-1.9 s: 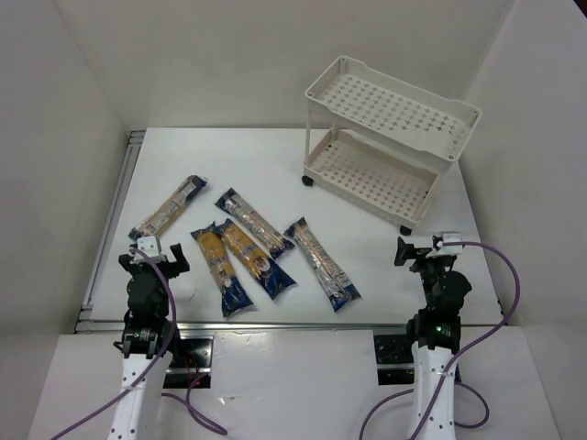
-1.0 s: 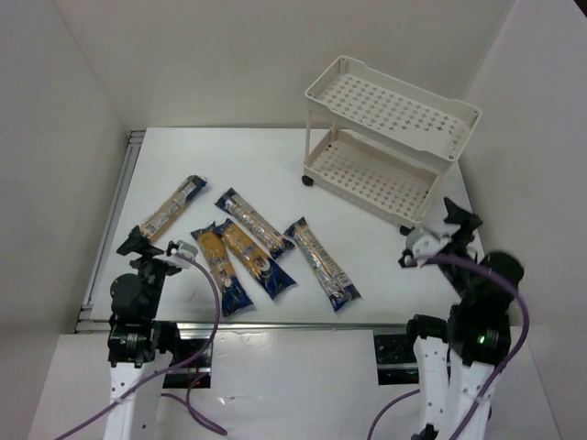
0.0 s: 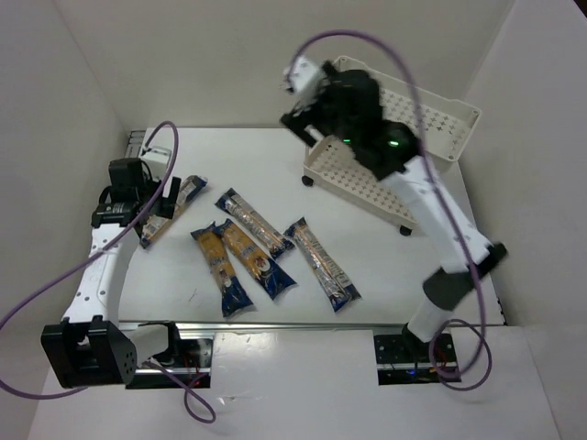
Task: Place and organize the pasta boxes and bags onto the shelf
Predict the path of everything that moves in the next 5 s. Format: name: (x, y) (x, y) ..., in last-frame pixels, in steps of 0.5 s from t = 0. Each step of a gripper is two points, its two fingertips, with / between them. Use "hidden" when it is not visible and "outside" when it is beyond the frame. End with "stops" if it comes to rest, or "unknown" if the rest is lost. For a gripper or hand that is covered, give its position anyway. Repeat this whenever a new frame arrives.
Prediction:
white two-tier shelf cart: (385, 142) (385, 142) (385, 142) (385, 142) (385, 142) (385, 142) (385, 142) (361, 158) (357, 148) (360, 141) (360, 141)
clear spaghetti bag with blue ends: (322, 264) (322, 264) (322, 264) (332, 259) (341, 185) (368, 161) (358, 166) (329, 203) (331, 181) (334, 173) (334, 173)
robot's left gripper: (134, 195)/(168, 203) (130, 214)/(164, 218) (131, 223)/(165, 225) (132, 223)/(166, 224) (132, 223)/(165, 224) (131, 221)/(165, 222) (131, 221)/(165, 222) (125, 201)/(157, 208) (132, 217)/(162, 227) (137, 221)/(166, 230) (144, 196)/(171, 205)
robot's right gripper: (300, 119)/(326, 87) (287, 233)/(307, 213) (305, 263)/(326, 246) (320, 251)/(327, 243) (332, 179)/(338, 169) (355, 159)/(360, 151) (351, 158)/(367, 136) (324, 190)/(339, 162) (333, 175)/(352, 154) (333, 192)/(352, 170) (316, 214)/(331, 186)

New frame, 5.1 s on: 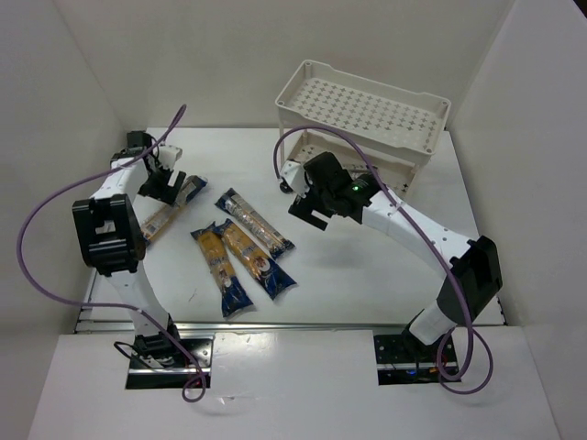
white two-tier shelf cart: (360, 141) (360, 141) (360, 141) (360, 141) (360, 141) (360, 141) (359, 142) (356, 146) (350, 153) stops
clear spaghetti bag with blue ends: (168, 212) (170, 213) (161, 206) (172, 186) (281, 204) (345, 180) (349, 171) (342, 184) (334, 192) stops
robot's left gripper: (147, 196)/(173, 205) (161, 206)/(183, 217) (166, 207)/(175, 212) (157, 171)/(167, 181) (294, 211)/(292, 223) (355, 166)/(353, 178) (352, 155)/(348, 177) (347, 146)/(344, 174) (328, 160)/(324, 189) (340, 156)/(339, 184) (314, 196)/(310, 223)
robot's right gripper: (315, 217)/(329, 188) (314, 216)/(327, 186) (309, 209)/(322, 180) (294, 153)/(318, 123) (355, 59)/(406, 39) (394, 52)/(452, 37) (376, 72)/(429, 53) (376, 75)/(428, 56) (360, 84)/(407, 63) (357, 94)/(401, 73) (353, 99)/(396, 77)

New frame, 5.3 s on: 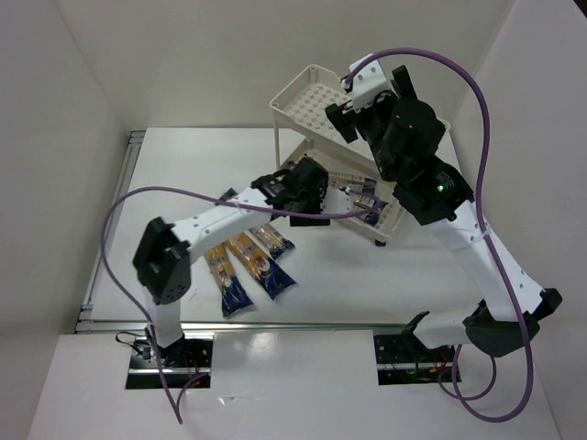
clear spaghetti bag with blue ends: (254, 223) (254, 223) (254, 223) (254, 224) (255, 225) (250, 196) (246, 153) (321, 132) (357, 121) (352, 121) (352, 121)
robot's left gripper: (304, 186)/(305, 216) (168, 161)/(197, 179) (121, 219)/(154, 212) (119, 220)/(151, 211) (116, 220)/(148, 210) (114, 218)/(146, 209) (109, 219)/(142, 209) (107, 221)/(139, 210) (143, 195)/(173, 191) (170, 206)/(198, 202) (174, 241)/(197, 224)
robot's right gripper: (348, 104)/(389, 81) (282, 102)/(315, 77) (246, 203)/(265, 177) (254, 238)/(270, 216) (258, 232)/(264, 224) (255, 208)/(261, 197) (250, 157)/(259, 145) (335, 85)/(348, 73) (351, 109)/(376, 82) (290, 83)/(327, 51) (251, 246)/(267, 222)

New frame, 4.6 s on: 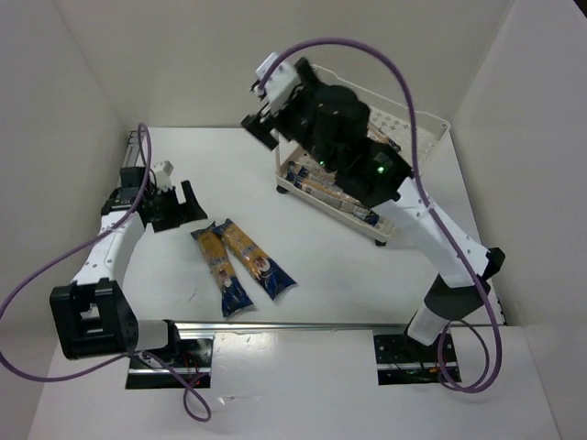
yellow and blue pasta bag: (254, 258) (254, 258) (254, 258) (253, 255) (270, 227) (339, 175) (347, 175) (358, 172) stops
robot's left gripper: (180, 224)/(206, 216) (175, 248)/(198, 231) (169, 249)/(191, 230) (169, 249)/(191, 230) (169, 246)/(191, 228) (168, 245)/(190, 226) (168, 245)/(190, 226) (168, 245)/(190, 226) (168, 244)/(190, 226) (144, 243)/(166, 221) (118, 241)/(140, 217)
robot's right gripper: (256, 113)/(288, 79) (250, 255)/(265, 231) (246, 266)/(262, 243) (250, 257)/(255, 251) (271, 233)/(276, 225) (331, 180)/(336, 172) (341, 182)/(345, 174) (341, 177)/(353, 156) (315, 193)/(327, 165) (237, 231)/(251, 200) (208, 269)/(228, 248)

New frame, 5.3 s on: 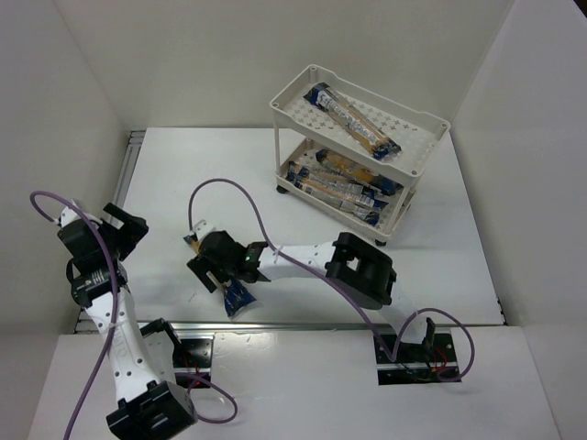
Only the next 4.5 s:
yellow and blue pasta bag: (220, 270) (223, 270) (229, 252) (257, 171) (316, 86) (353, 99) (356, 109) stops
robot's right gripper: (205, 280)/(226, 260) (212, 272)/(220, 264) (232, 257)/(237, 246) (230, 183)/(236, 169) (328, 77)/(338, 64) (344, 99)/(352, 87) (347, 119)/(361, 96) (376, 91)/(415, 64) (466, 180)/(518, 182) (495, 229)/(551, 238)

